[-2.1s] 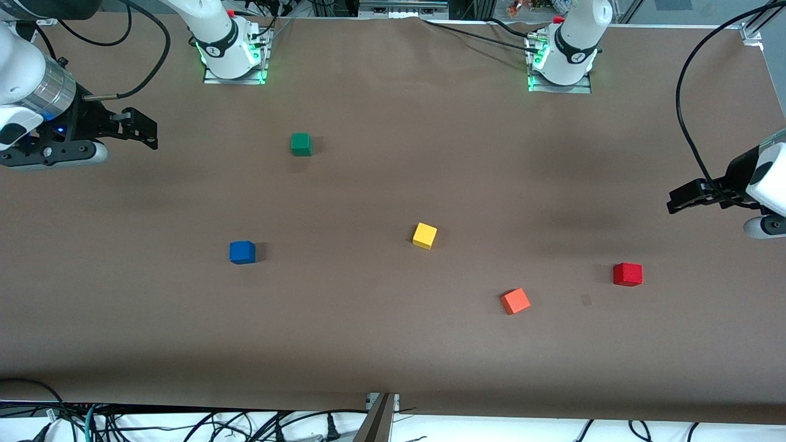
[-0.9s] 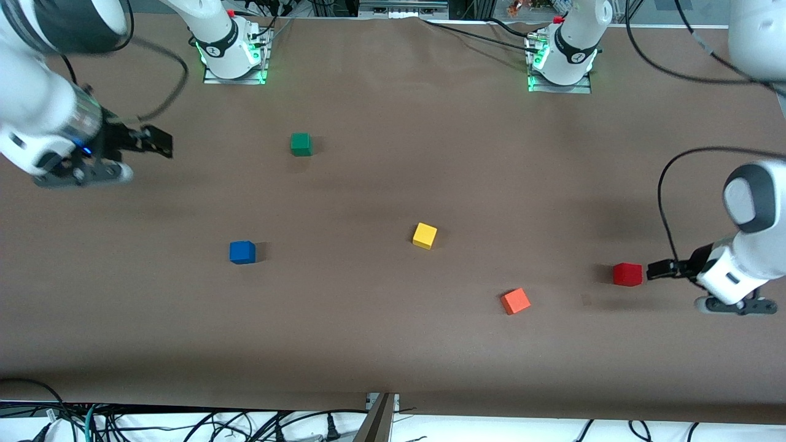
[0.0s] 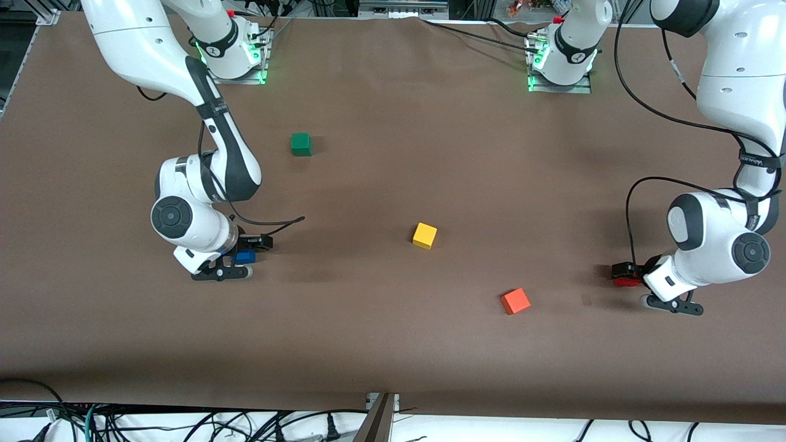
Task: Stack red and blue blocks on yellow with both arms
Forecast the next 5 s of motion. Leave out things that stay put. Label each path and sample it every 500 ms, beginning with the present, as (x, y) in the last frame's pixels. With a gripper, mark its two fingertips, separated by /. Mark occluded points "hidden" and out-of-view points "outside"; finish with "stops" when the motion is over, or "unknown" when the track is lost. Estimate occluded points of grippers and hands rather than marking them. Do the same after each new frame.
red block: (628, 275) (628, 275) (565, 259) (498, 242) (432, 225) (427, 227) stops
blue block: (243, 252) (243, 252) (250, 252) (257, 252) (264, 253) (270, 254) (276, 255) (279, 255) (279, 255) (296, 250) (320, 241)
robot's left gripper: (615, 276)/(648, 283) (619, 279)/(638, 283) (560, 277)/(581, 280) (435, 228)/(455, 234) (413, 218)/(432, 224) (408, 221)/(426, 228) (413, 228)/(431, 235) (415, 232)/(434, 239) (416, 232)/(434, 239) (411, 229)/(442, 242) (419, 234)/(453, 246)
robot's right gripper: (230, 249)/(264, 248) (224, 251)/(257, 251) (232, 254)/(254, 254) (227, 257)/(247, 257) (251, 253)/(272, 255) (265, 253)/(286, 256) (268, 254)/(289, 257) (268, 254)/(289, 257) (268, 254)/(289, 257) (268, 254)/(289, 257) (309, 240)/(330, 244)

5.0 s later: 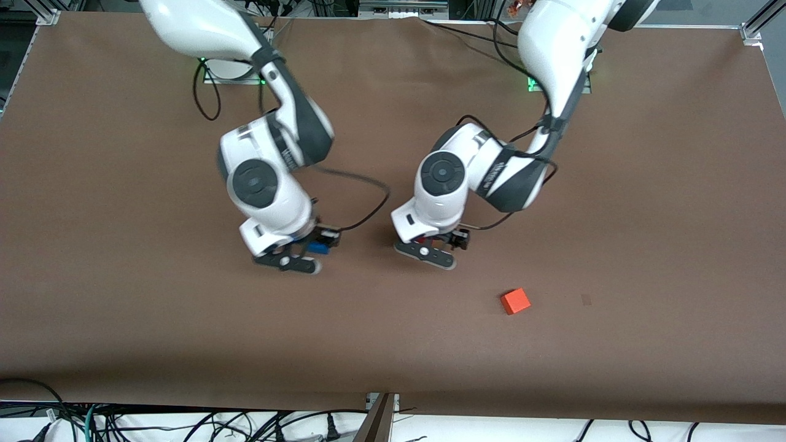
blue block: (318, 242) (354, 234) (404, 229) (421, 232) (425, 232) stops
robot's left gripper: (417, 233)/(451, 245) (532, 291)/(573, 291) (707, 311)/(752, 296) (701, 242)/(749, 228) (690, 238)/(739, 230) (681, 226)/(731, 224) (674, 203)/(724, 201) (664, 193)/(712, 190) stops
robot's right gripper: (305, 241)/(326, 245) (341, 232)/(362, 238) (394, 229)/(415, 234) (411, 233)/(431, 238) (415, 233)/(435, 238) (416, 232)/(435, 237) (417, 230)/(437, 235) (411, 226)/(444, 235) (378, 224)/(414, 234) (227, 213)/(268, 224) (110, 163)/(151, 171)

